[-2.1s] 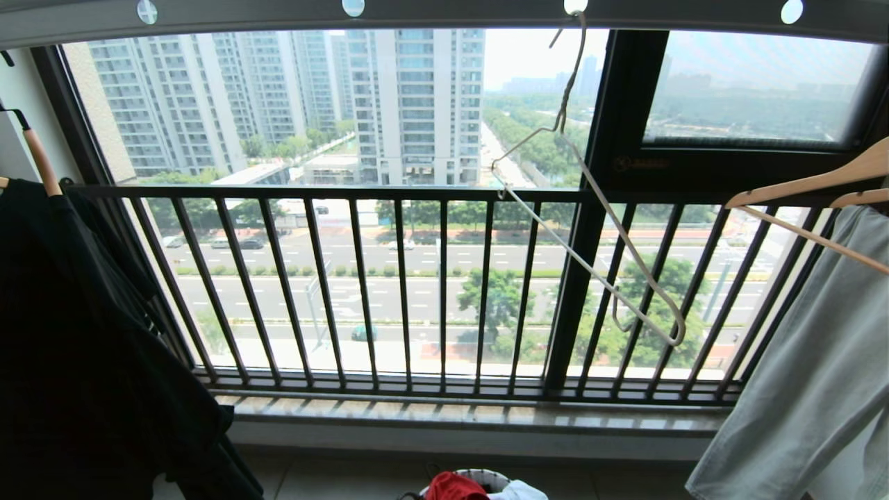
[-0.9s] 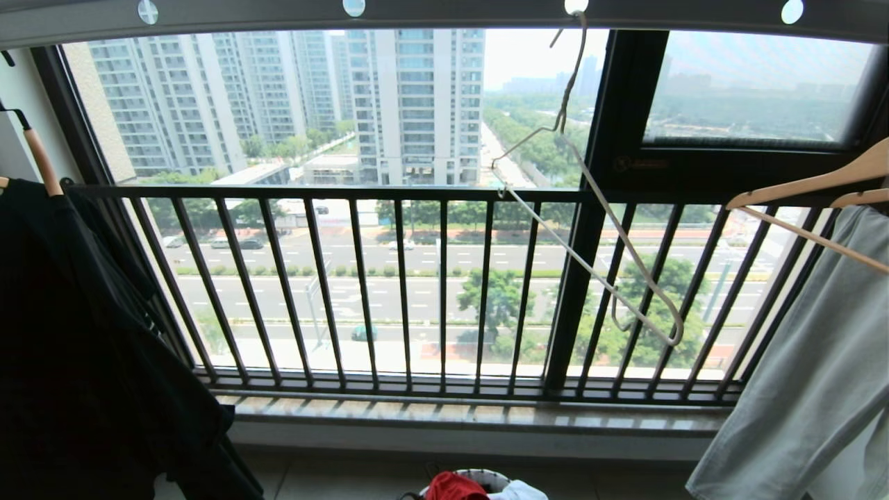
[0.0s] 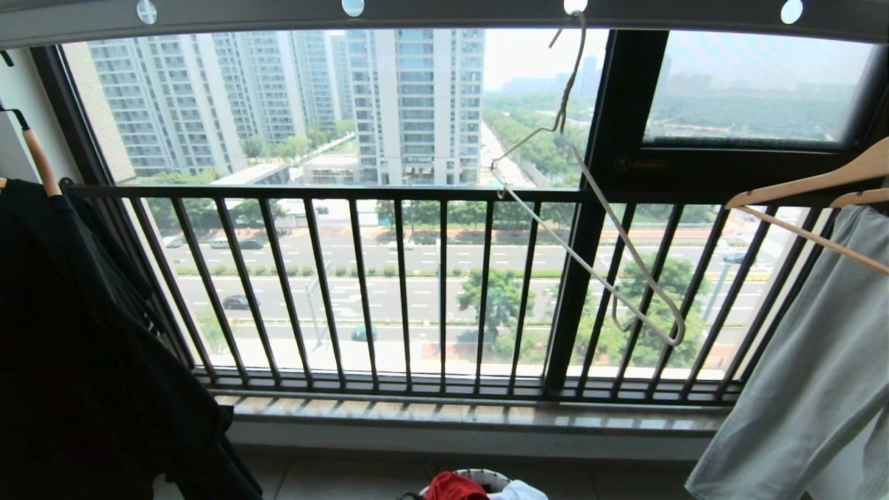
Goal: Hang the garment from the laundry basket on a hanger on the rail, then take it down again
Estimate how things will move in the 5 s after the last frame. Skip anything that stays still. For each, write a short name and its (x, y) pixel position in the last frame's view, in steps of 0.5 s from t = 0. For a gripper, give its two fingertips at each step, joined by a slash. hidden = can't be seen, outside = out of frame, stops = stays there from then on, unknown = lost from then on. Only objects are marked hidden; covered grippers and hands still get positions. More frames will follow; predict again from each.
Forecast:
robot's right gripper: outside outside outside outside outside (763, 210)/(770, 209) (617, 192)/(677, 185) (559, 212)/(641, 190) (539, 227)/(620, 200) (537, 240)/(615, 210) (557, 233)/(595, 218)

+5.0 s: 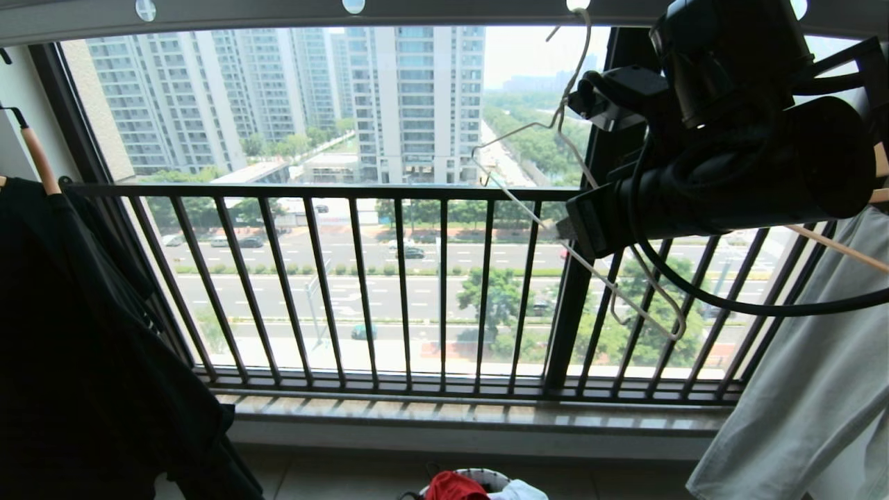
beige wire hanger: (581, 200) (593, 195) (600, 193) (606, 189) (603, 187) (579, 183) (602, 176) (616, 160) (662, 146) (693, 206) (679, 275)
robot's right gripper: (557, 233)/(595, 218) (570, 228)/(582, 223) (572, 225)/(584, 220) (581, 215)/(593, 210) (587, 206)/(599, 201) (593, 200)/(597, 199) (590, 189)/(595, 188) (604, 174)/(609, 172) (651, 155)/(656, 153) (729, 261)/(732, 258) (707, 328)/(708, 325)

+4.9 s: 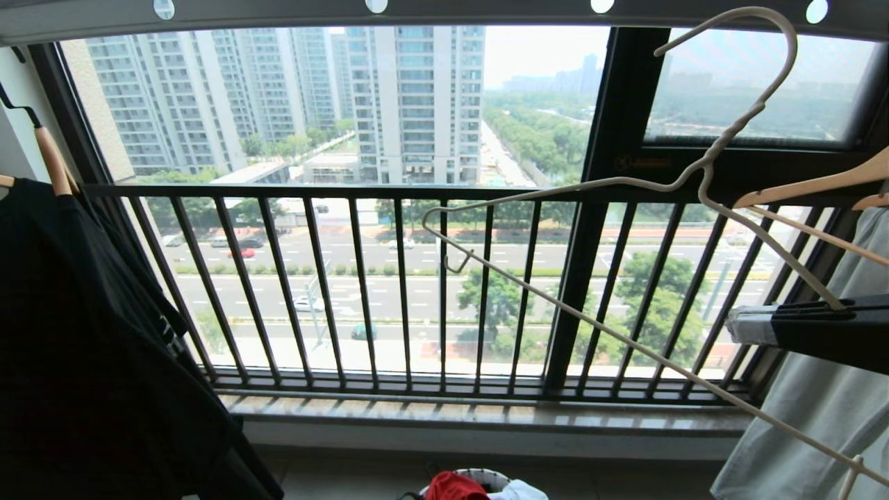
beige wire hanger: (702, 272) (618, 283) (572, 306) (571, 312) (587, 292) (608, 269) (619, 253) (624, 242) (627, 232) (630, 222) (643, 212)
red printed shirt: (454, 492) (454, 492) (454, 492) (454, 488) (454, 484) (454, 477) (452, 468) (451, 459) (451, 451) (450, 443) (450, 439)
robot's right gripper: (731, 325)/(732, 322) (643, 332)/(645, 328) (590, 341)/(592, 338) (587, 347)/(589, 344) (603, 334)/(605, 331) (629, 322)/(631, 319) (643, 316)/(644, 312) (648, 313)/(650, 310) (654, 311)/(656, 307) (659, 306)/(661, 302) (678, 283)/(680, 280)

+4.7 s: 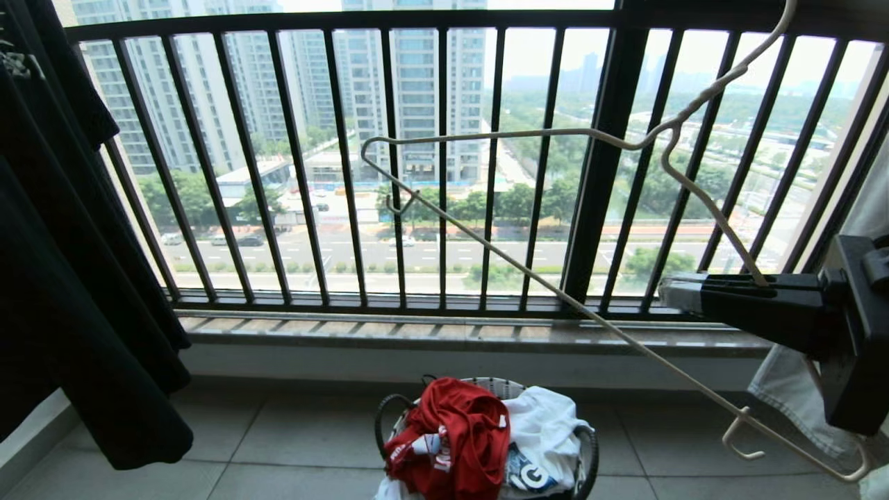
beige wire hanger: (632, 217) (652, 208) (670, 196) (686, 180) (699, 166) (704, 159) (706, 157) (722, 143) (737, 129) (753, 114) (771, 97)
red printed shirt: (450, 439) (450, 439) (450, 438) (450, 433) (450, 424) (451, 416) (452, 408) (452, 405) stops
robot's right gripper: (664, 293)/(665, 289) (693, 280)/(695, 277) (705, 282)/(706, 279) (724, 271)/(725, 267) (746, 263)/(747, 259) (749, 261)/(750, 257) (750, 260)/(751, 256) (752, 259)/(753, 255) (771, 248)/(772, 244) (812, 224)/(813, 221) (857, 200)/(857, 197)

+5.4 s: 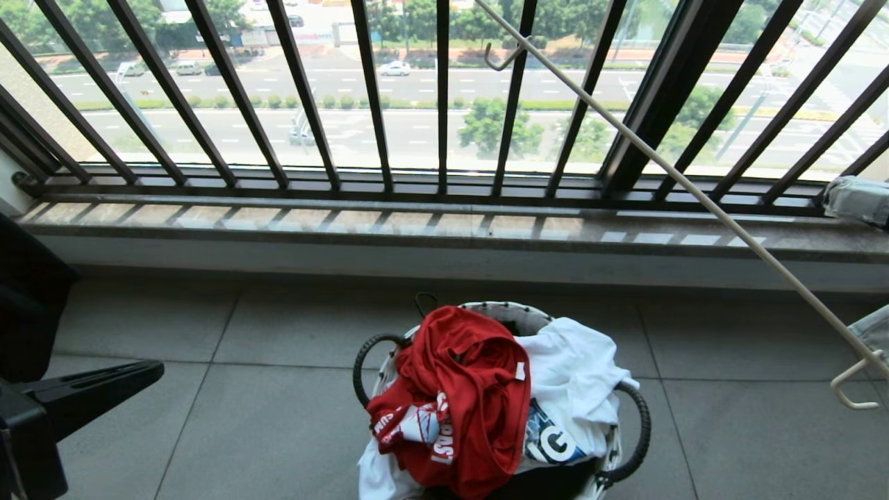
beige wire hanger: (785, 83) (759, 110) (743, 126) (743, 110) (745, 110) (740, 114) (736, 118) (731, 122) (731, 122) (731, 122) (723, 132)
red printed shirt: (453, 400) (453, 400) (453, 400) (453, 400) (453, 400) (452, 404) (438, 417) (431, 428) stops
robot's left gripper: (159, 365)/(161, 366) (384, 369)/(387, 370) (427, 377)/(454, 389) (439, 368)/(489, 388) (431, 373)/(487, 394) (448, 386)/(458, 391) (391, 426)/(393, 428) (369, 466)/(371, 469) (382, 474)/(398, 497) (364, 426)/(406, 479) (380, 386)/(411, 412)
robot's right gripper: (835, 201)/(835, 198) (790, 212)/(791, 209) (767, 216)/(769, 214) (771, 201)/(773, 199) (773, 201)/(775, 199) (767, 203)/(769, 201) (764, 205)/(766, 203) stops

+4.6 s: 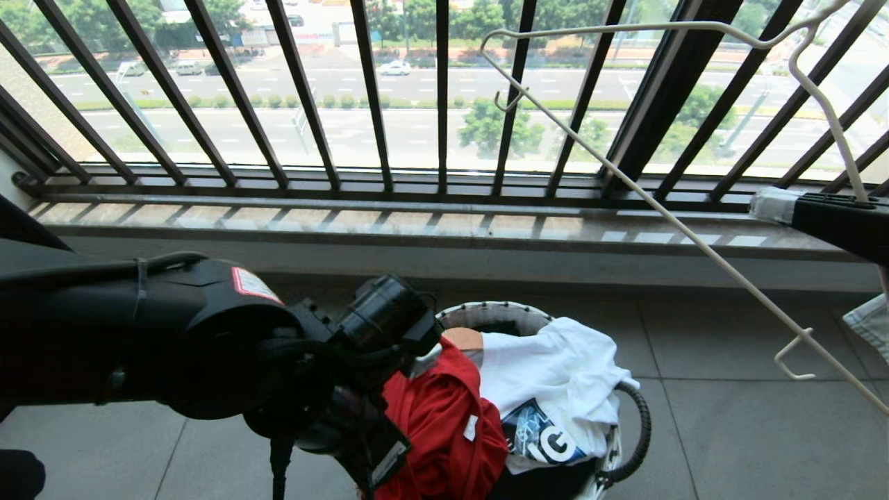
beige wire hanger: (731, 122) (721, 134) (712, 146) (703, 156) (703, 155) stops
robot's left gripper: (360, 412)/(407, 466) (390, 383)/(411, 400) (428, 360)/(439, 369) (415, 343)/(451, 376) (428, 339)/(473, 380) (422, 349)/(466, 399) (432, 343)/(480, 394) (437, 346)/(483, 396) (449, 361)/(463, 375) (450, 350)/(451, 351) (427, 298)/(429, 300)
robot's right gripper: (756, 208)/(759, 206) (760, 206)/(762, 204) (754, 208)/(756, 206) (730, 220)/(732, 218) (732, 217)/(734, 216) stops

